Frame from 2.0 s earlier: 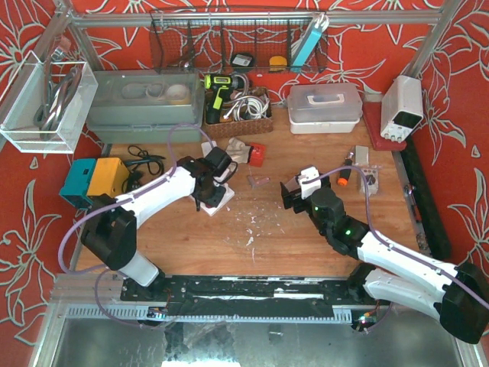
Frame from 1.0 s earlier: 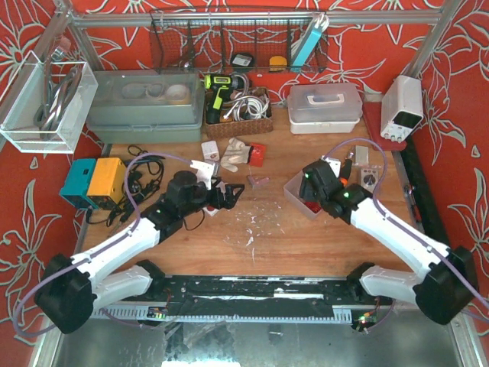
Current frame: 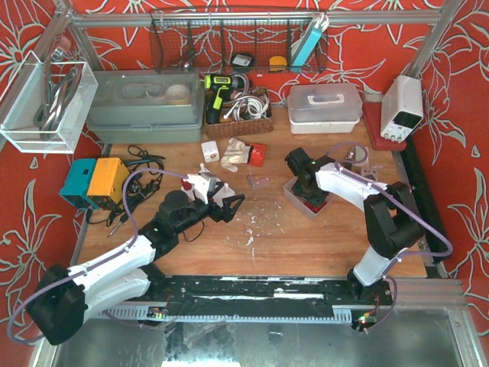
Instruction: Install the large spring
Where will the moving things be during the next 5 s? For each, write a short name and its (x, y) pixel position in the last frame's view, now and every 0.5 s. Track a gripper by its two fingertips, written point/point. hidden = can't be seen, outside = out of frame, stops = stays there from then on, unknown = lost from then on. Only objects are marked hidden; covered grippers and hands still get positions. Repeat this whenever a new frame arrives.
large red spring: (309, 205) hidden hidden hidden (273, 187) (267, 194) (257, 206) (255, 207) (255, 208) (253, 208) (246, 188)
robot's left gripper: (223, 184)/(243, 196) (222, 185)/(243, 198) (221, 184)/(242, 197) (221, 185)/(243, 196) (225, 183)/(243, 192) (234, 189)/(245, 196) (245, 195)/(256, 205) (251, 203)/(262, 213) (256, 205)/(265, 213) (255, 208)/(261, 212) (241, 187)/(248, 191)
robot's right gripper: (305, 195)/(314, 201) (301, 199)/(310, 206) (300, 196)/(307, 201) (301, 170)/(310, 172) (281, 184)/(288, 179) (259, 202)/(264, 193) (251, 212)/(254, 202) (251, 214)/(254, 204) (252, 214)/(256, 204) (251, 215)/(256, 204) (257, 206)/(277, 181)

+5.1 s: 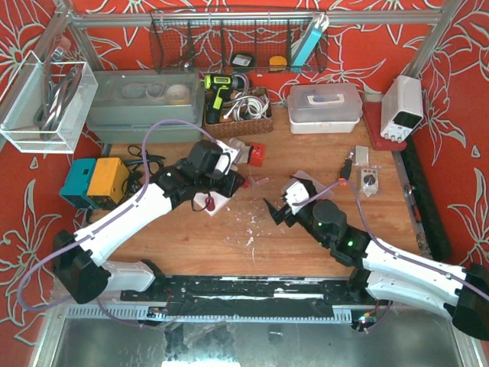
large red spring: (244, 183) hidden hidden (202, 164) (202, 166) (202, 167) hidden hidden (202, 169) stops
robot's left gripper: (236, 177)/(244, 181) (210, 154)/(219, 156) (201, 152)/(209, 155) (198, 156)/(206, 158) (198, 158)/(206, 160) (195, 156)/(211, 161) (199, 151)/(226, 155) (223, 174)/(243, 180) (231, 184)/(250, 195) (227, 179)/(247, 192) (224, 178)/(245, 191)
robot's right gripper: (265, 198)/(289, 177) (285, 189)/(315, 177) (288, 187)/(319, 176) (289, 187)/(319, 176) (289, 187)/(319, 176) (289, 187)/(320, 176) (293, 184)/(324, 177) (311, 186)/(341, 189) (316, 190)/(335, 197) (310, 189)/(326, 195) (304, 196)/(319, 202)

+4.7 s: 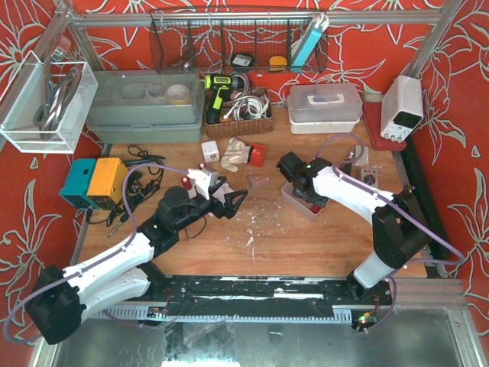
large red spring: (318, 206) (318, 206) (316, 206) hidden hidden (303, 172) (287, 180) (265, 199) (262, 203) (259, 206) (258, 206)
robot's left gripper: (226, 178)/(246, 191) (223, 178)/(244, 191) (223, 178)/(244, 191) (223, 179)/(245, 191) (223, 179)/(245, 191) (224, 182)/(246, 193) (227, 179)/(245, 189) (241, 189)/(253, 196) (247, 201)/(259, 210) (252, 204)/(260, 209) (253, 206)/(258, 209)
robot's right gripper: (308, 192)/(324, 198) (304, 198)/(318, 204) (304, 198)/(317, 205) (304, 199)/(312, 203) (304, 198)/(311, 201) (305, 183)/(314, 185) (282, 186)/(289, 182) (260, 205)/(265, 197) (256, 209)/(260, 201) (253, 213)/(258, 204) (254, 213)/(259, 204)

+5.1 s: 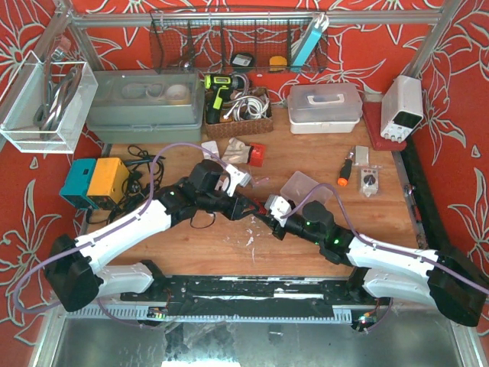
large red spring: (258, 206) (251, 193) hidden hidden hidden hidden hidden hidden (224, 192) stops
robot's left gripper: (252, 206)/(258, 209) (246, 188)/(253, 192) (225, 172)/(234, 174) (224, 173)/(232, 175) (224, 171)/(232, 173) (221, 174)/(229, 176) (222, 174)/(230, 176) (220, 182)/(228, 184) (216, 182)/(233, 186) (208, 162)/(235, 170) (165, 176)/(194, 181)
robot's right gripper: (254, 213)/(259, 204) (253, 211)/(272, 186) (276, 192)/(304, 177) (284, 188)/(313, 176) (285, 187)/(314, 176) (286, 187)/(315, 176) (286, 186)/(315, 176) (286, 186)/(315, 176) (287, 186)/(316, 176) (293, 183)/(323, 174) (327, 165)/(359, 162)

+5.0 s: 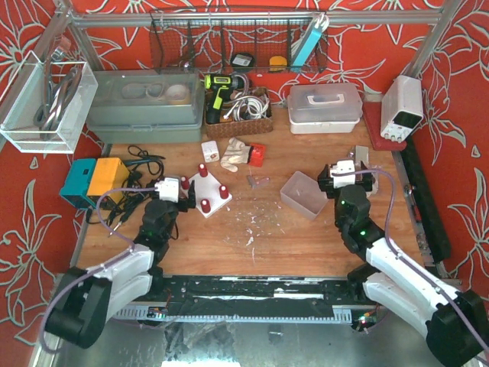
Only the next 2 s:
robot's right gripper: (328, 165)/(360, 162) (336, 175)/(366, 172) (343, 170)/(374, 169) (332, 180)/(360, 178) (336, 174)/(364, 175)

